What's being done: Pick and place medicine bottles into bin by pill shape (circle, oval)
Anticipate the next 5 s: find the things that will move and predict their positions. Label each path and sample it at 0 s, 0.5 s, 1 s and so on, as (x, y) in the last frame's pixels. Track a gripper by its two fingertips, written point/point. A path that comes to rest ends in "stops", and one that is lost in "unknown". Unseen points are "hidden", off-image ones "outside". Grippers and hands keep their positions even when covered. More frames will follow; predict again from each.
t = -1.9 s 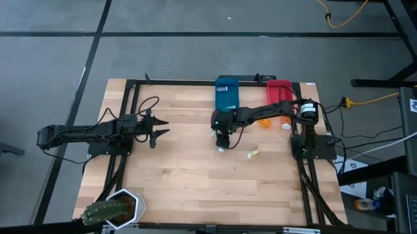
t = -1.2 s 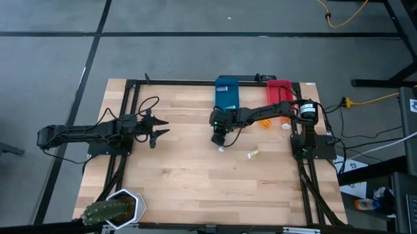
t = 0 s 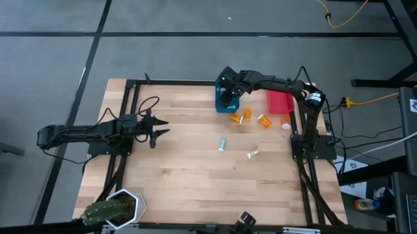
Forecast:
small teal bottle: (222, 145) (222, 145) (222, 145) hidden hidden hidden hidden hidden hidden hidden (222, 105)
robot's right gripper: (225, 97)/(228, 93) (226, 113)/(230, 106) (228, 146)/(226, 139) (227, 147)/(223, 141) (226, 149)/(221, 143) (224, 144)/(222, 140) (226, 133)/(224, 129) (229, 100)/(229, 97) (226, 97)/(228, 92) (226, 98)/(229, 92) (232, 104)/(236, 96)

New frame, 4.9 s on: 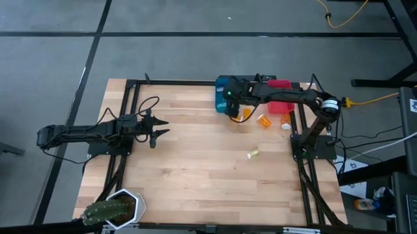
small yellow-green bottle: (253, 153) (253, 153) (253, 153) (253, 153) (253, 153) (253, 153) (253, 153) (253, 153) (252, 153) (250, 151) (246, 143)
robot's left gripper: (169, 124)/(170, 130) (169, 124)/(170, 130) (169, 124)/(170, 130) (169, 124)/(170, 130) (169, 123)/(170, 129) (169, 111)/(170, 114) (198, 112)/(200, 118) (205, 121)/(207, 128) (208, 126)/(210, 133) stops
robot's right gripper: (230, 102)/(234, 94) (247, 124)/(250, 116) (253, 132)/(257, 124) (253, 131)/(255, 122) (253, 127)/(255, 118) (263, 127)/(265, 118) (265, 132)/(268, 123) (259, 149)/(261, 141) (257, 155)/(258, 148) (252, 158)/(254, 151) (250, 152)/(251, 148)

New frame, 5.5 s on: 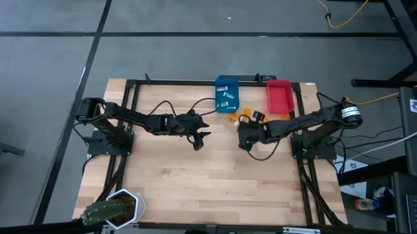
small yellow-green bottle: (240, 125) (232, 105) (229, 95) (229, 94) (227, 95) (219, 93) stops
robot's left gripper: (209, 126)/(211, 132) (209, 126)/(211, 132) (209, 126)/(211, 132) (202, 111)/(206, 116) (202, 111)/(206, 116) (204, 113)/(208, 119) (206, 119)/(209, 125) stops
robot's right gripper: (243, 129)/(245, 126) (233, 107)/(235, 104) (229, 101)/(231, 98) (230, 99)/(232, 96) (229, 99)/(232, 94) (230, 102)/(234, 97) (232, 118)/(235, 113) (236, 119)/(239, 113) (236, 122)/(238, 116) (235, 126)/(238, 120) (238, 131)/(241, 124)

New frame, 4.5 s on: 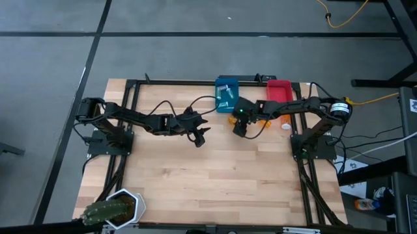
orange pill bottle: (235, 121) (240, 124) (240, 124) (252, 110) (259, 101) hidden hidden hidden hidden hidden hidden
robot's left gripper: (207, 122)/(210, 128) (207, 122)/(210, 128) (207, 122)/(210, 128) (207, 122)/(210, 128) (207, 122)/(210, 127) (207, 121)/(210, 127) (207, 121)/(210, 127) (208, 121)/(210, 127) (205, 113)/(208, 119) stops
robot's right gripper: (235, 126)/(238, 120) (238, 131)/(241, 124) (238, 130)/(241, 124) (247, 121)/(250, 115) (264, 98)/(271, 93) (277, 93)/(285, 90) (281, 93)/(289, 90) (280, 94)/(287, 91) (279, 95)/(286, 92) (276, 97)/(285, 93) (276, 97)/(284, 94)

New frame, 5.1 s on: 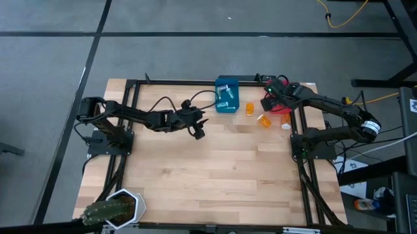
robot's right gripper: (273, 99)/(281, 95) (257, 107)/(263, 102) (254, 115)/(259, 109) (250, 114)/(255, 108) (248, 113)/(253, 106) (245, 110)/(250, 104) (246, 109)/(252, 103) (248, 107)/(253, 102) (257, 97)/(263, 92) (279, 99)/(286, 96) (280, 100)/(287, 97)

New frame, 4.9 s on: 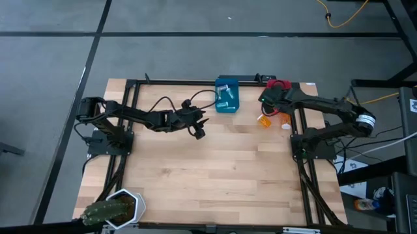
robot's right gripper: (280, 99)/(287, 97) (276, 100)/(283, 96) (275, 105)/(282, 100) (275, 106)/(282, 102) (274, 106)/(282, 102) (269, 100)/(276, 96) (271, 99)/(278, 94) (272, 97)/(280, 92) (270, 104)/(281, 98) (270, 110)/(282, 103) (268, 127)/(278, 121)

